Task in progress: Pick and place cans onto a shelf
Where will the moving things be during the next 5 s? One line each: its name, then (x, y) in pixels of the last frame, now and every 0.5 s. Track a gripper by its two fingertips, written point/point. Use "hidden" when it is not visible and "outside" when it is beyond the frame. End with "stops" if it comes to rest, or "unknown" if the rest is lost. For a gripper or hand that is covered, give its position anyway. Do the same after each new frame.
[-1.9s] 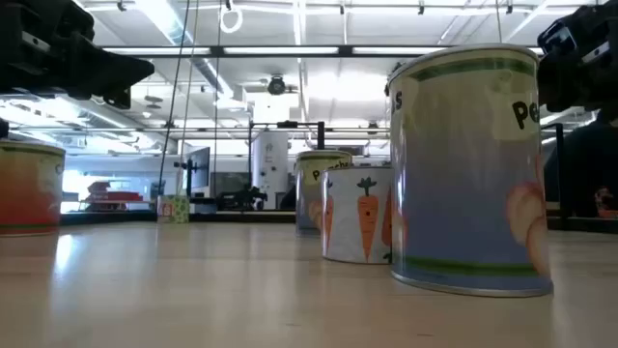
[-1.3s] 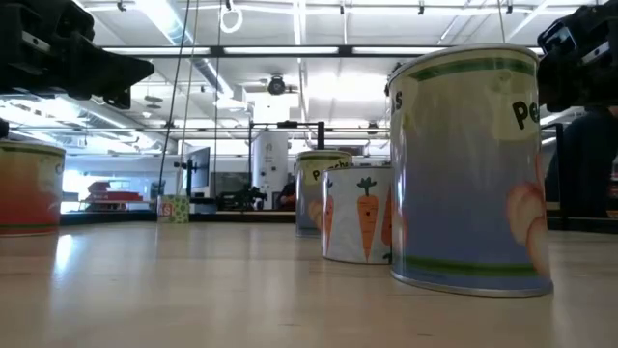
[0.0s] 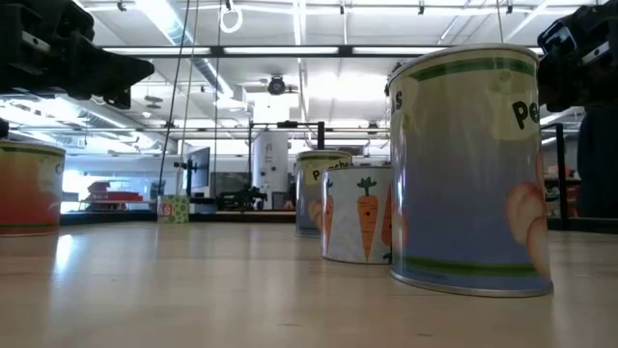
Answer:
orange and yellow can: (21, 189) (21, 189) (21, 189) (21, 189) (21, 189) (21, 189) (21, 189) (14, 189) (10, 189) (31, 181) (158, 200)
robot's left gripper: (152, 70)/(150, 68) (152, 70)/(150, 68) (154, 68)/(153, 63) (147, 30)/(147, 28) outside (23, 96)/(8, 66) (37, 132)/(41, 131) (9, 154)/(16, 161) (6, 154)/(11, 160) (29, 149)/(19, 144) (118, 148)/(101, 138)

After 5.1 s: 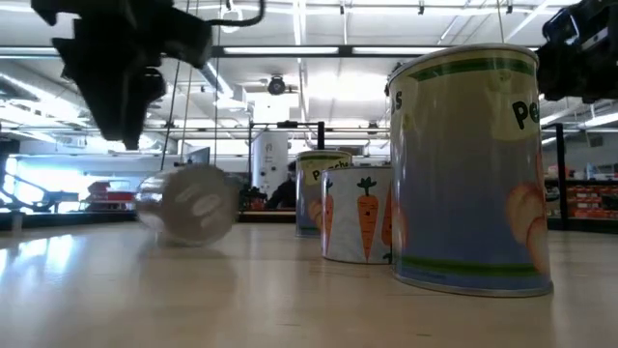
orange and yellow can: (188, 205) (255, 207) (277, 207) (277, 207) (277, 207) (276, 207) (288, 208) (299, 208) (300, 147) (301, 86) (347, 98)
blue and yellow peaches can: (324, 193) (325, 193) (326, 193) (326, 193) (326, 193) (326, 193) (339, 193) (362, 193) stops
robot's left gripper: (133, 147)/(115, 137) (163, 95)/(155, 73) (157, 142)/(148, 118) (158, 159)/(143, 145) (115, 143)/(104, 134) (117, 130)/(112, 116) (122, 130)/(120, 117) (123, 131)/(122, 119) (122, 113)/(121, 99) outside outside
robot's right gripper: (481, 70)/(480, 72) (494, 9)/(492, 13) (403, 12)/(403, 13) (297, 36)/(301, 42) (213, 80)/(243, 104) (231, 175)/(270, 186) (245, 180)/(284, 189) (262, 206)/(305, 211) (241, 209)/(279, 214) (255, 71)/(282, 82) (325, 65)/(344, 80)

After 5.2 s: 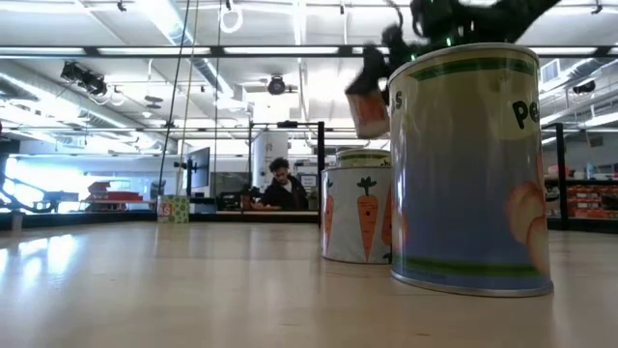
orange and yellow can: (370, 110) (359, 159) (355, 174) stops
robot's left gripper: outside outside (236, 11)/outside (239, 17)/(248, 1) (242, 12)/outside (243, 9)/outside outside outside outside outside outside
robot's right gripper: (345, 95)/(362, 106) (338, 132)/(356, 139) (335, 146)/(353, 152) (337, 158)/(357, 166) (335, 155)/(356, 162) (338, 146)/(359, 155) (337, 76)/(354, 88) (328, 11)/(339, 38) outside/(365, 14) outside outside

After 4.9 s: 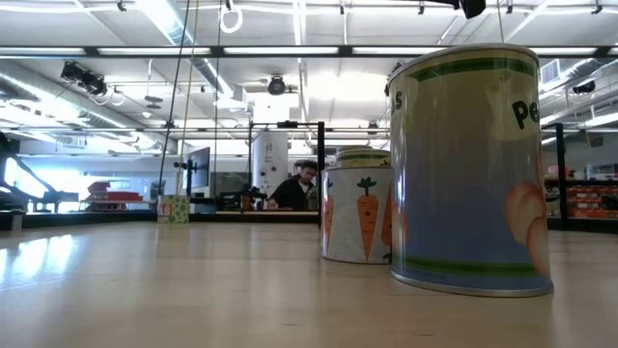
orange and yellow can: hidden hidden hidden (137, 175) (293, 182) (324, 184) (324, 184) (324, 184) (324, 184) (324, 184) (328, 157)
short white carrot can: (366, 215) (366, 215) (366, 215) (373, 215) (407, 215) (413, 215) stops
robot's left gripper: outside outside outside (119, 147)/(88, 142) (277, 150)/(281, 143) (215, 53)/(217, 31) (174, 31)/(186, 12) (150, 41)/(166, 28) (141, 46)/(157, 33) (141, 46)/(157, 34) (157, 43)/(172, 25)
robot's right gripper: outside outside outside outside outside/(411, 14) (382, 3)/(351, 64) (334, 44)/(280, 91) (330, 63)/(274, 97) (347, 80)/(280, 108) (348, 152)/(283, 166) (310, 101)/(276, 113)

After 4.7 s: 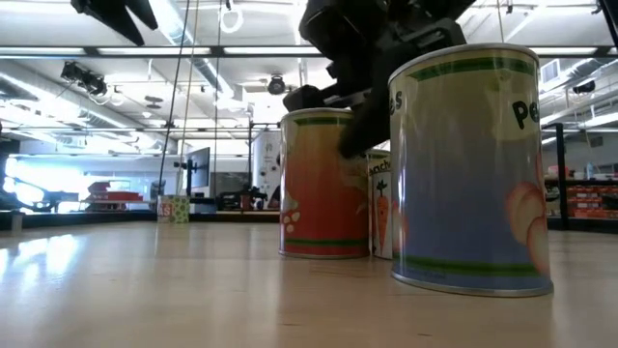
orange and yellow can: (324, 184) (330, 138) (335, 93) (355, 119) (363, 142) (360, 152) (356, 164) (348, 175) stops
robot's left gripper: (144, 45)/(158, 28) (175, 45)/(189, 33) (203, 50)/(216, 45) (200, 60)/(211, 55) (213, 50)/(223, 42) (234, 56)/(244, 50) (239, 58)/(251, 49) (238, 61)/(250, 52) (239, 60)/(250, 52) (238, 62)/(249, 53) (242, 59)/(252, 48)
robot's right gripper: (341, 152)/(282, 164) (291, 58)/(280, 69) (320, 61)/(334, 69) (345, 109)/(359, 114) (348, 140)/(364, 146) (350, 144)/(370, 151) (338, 155)/(356, 159) (331, 164)/(349, 169) (330, 161)/(350, 167) (332, 163)/(352, 168) (330, 153)/(350, 157)

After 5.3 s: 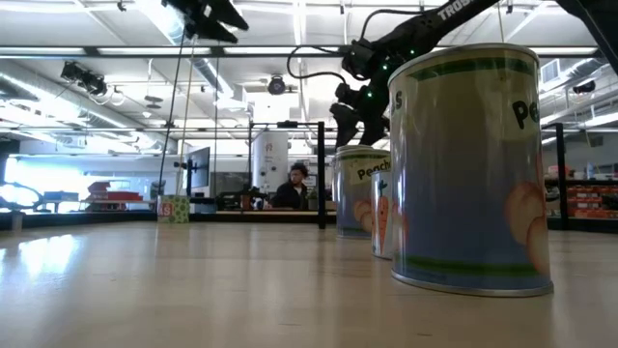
robot's left gripper: (237, 42)/(247, 28) (236, 26)/(245, 9) (236, 27)/(245, 9) (233, 29)/(242, 11) (241, 13)/outside (241, 10)/outside (239, 13)/outside (232, 25)/(241, 1) (227, 19)/outside (218, 19)/outside outside
robot's right gripper: (336, 151)/(356, 153) (350, 159)/(368, 158) (334, 115)/(352, 118) (350, 67)/(364, 71) (353, 133)/(358, 127) (351, 150)/(353, 144) (351, 151)/(352, 145) (354, 150)/(355, 145) (365, 117)/(363, 110) (376, 153)/(374, 144) (373, 151)/(371, 143)

